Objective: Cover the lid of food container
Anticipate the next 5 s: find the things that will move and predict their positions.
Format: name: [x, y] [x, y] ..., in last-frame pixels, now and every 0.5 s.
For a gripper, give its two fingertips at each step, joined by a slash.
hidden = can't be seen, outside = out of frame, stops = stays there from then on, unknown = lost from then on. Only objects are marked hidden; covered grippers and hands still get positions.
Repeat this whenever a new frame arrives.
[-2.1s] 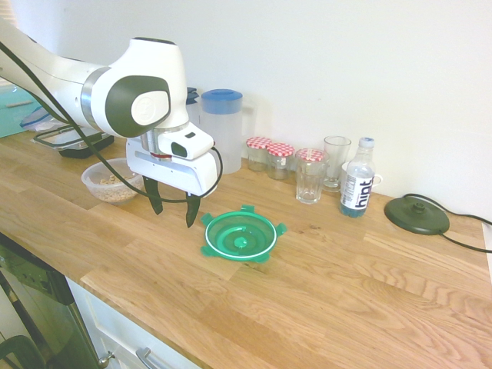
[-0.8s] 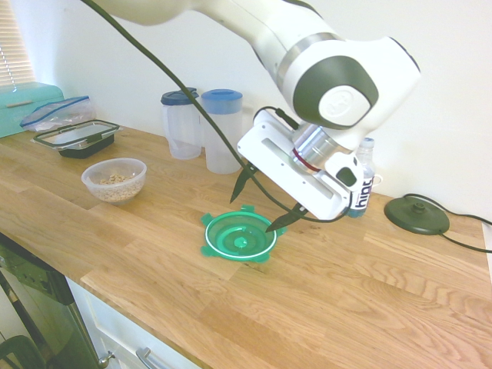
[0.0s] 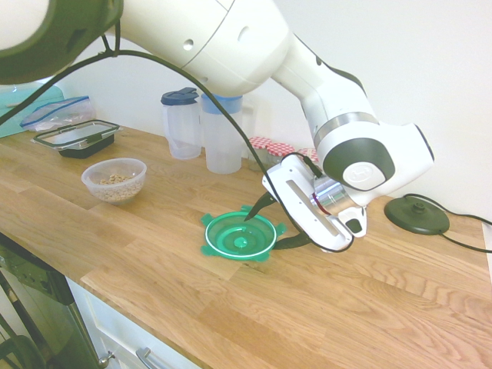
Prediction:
green round lid: [241, 235] [241, 235] [241, 235] [238, 234] [234, 233] [227, 229] [234, 184] [221, 145] [195, 128] [164, 125] [142, 126]
gripper: [272, 244]/[249, 218] [265, 251]/[243, 223] [262, 252]/[241, 223] [257, 251]/[238, 227] [251, 248]/[243, 237] [249, 242]/[247, 240] [265, 200]/[265, 200] [251, 138]/[251, 138] [205, 99]/[205, 99] [167, 100]/[167, 100] [124, 92]/[124, 92]

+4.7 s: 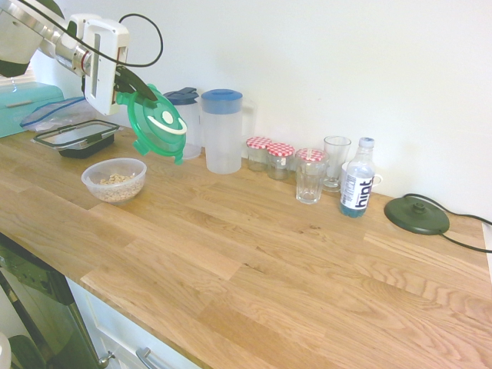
green round lid: [156, 124] [134, 127] [116, 135] [113, 148] [117, 155] [116, 157] [113, 155] [108, 158] [106, 161] [102, 166] [103, 170]
gripper: [158, 97]/[158, 97] [121, 95]/[121, 95] [107, 108]/[107, 108] [110, 124]/[110, 124] [111, 132]/[111, 132] [110, 134]/[110, 134] [106, 131]/[106, 131] [101, 133]/[101, 133] [100, 135]/[100, 135] [83, 145]/[84, 153] [74, 144]/[75, 161]

